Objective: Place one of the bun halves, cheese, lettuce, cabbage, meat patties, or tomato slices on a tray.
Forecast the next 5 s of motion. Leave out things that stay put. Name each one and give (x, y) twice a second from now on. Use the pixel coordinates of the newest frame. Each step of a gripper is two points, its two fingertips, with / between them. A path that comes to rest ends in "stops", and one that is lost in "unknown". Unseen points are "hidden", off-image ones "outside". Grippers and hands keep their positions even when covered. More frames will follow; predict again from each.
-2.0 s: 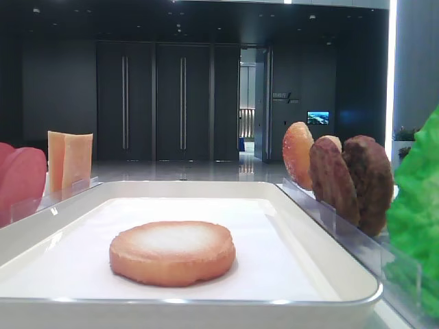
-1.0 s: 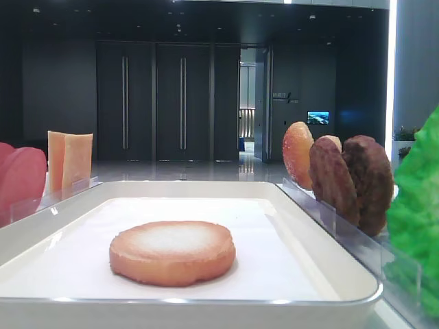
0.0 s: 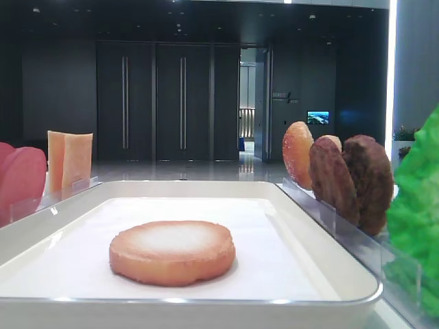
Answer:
green lettuce leaf: (423, 208) (423, 208) (423, 208) (423, 208) (423, 208) (423, 208) (424, 207) (421, 188) (387, 100) (257, 46) (136, 90)
robot's right gripper: outside outside outside (431, 95)/outside (423, 97)/outside outside outside outside (403, 14)/(408, 15) outside (138, 24)/(141, 26)

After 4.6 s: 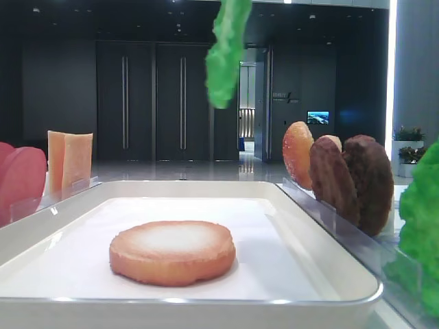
green lettuce leaf: (228, 38) (112, 103) (71, 156) (99, 184) (138, 209) (159, 215) (166, 218) (177, 237) stops
toasted bun half: (172, 252) (172, 252) (172, 252) (172, 252) (172, 252) (183, 251) (187, 250) stops
robot's right gripper: outside (117, 45)/(121, 48) (84, 102)/(88, 105) (111, 126)/(114, 128) (157, 156)/(161, 158) (188, 169)/(191, 170) (190, 170)/(193, 170) (183, 167)/(232, 178) (205, 173)/(263, 181) (224, 95)/(279, 100) (256, 52)/(303, 53)

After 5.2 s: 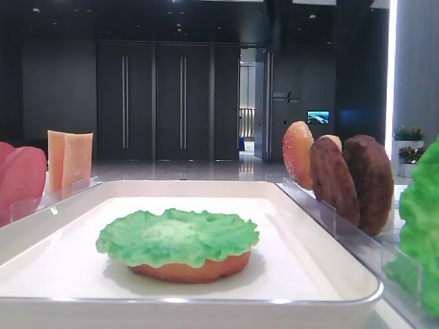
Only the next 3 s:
robot's right gripper: (287, 59)/(331, 60) (418, 71)/outside outside outside outside outside outside

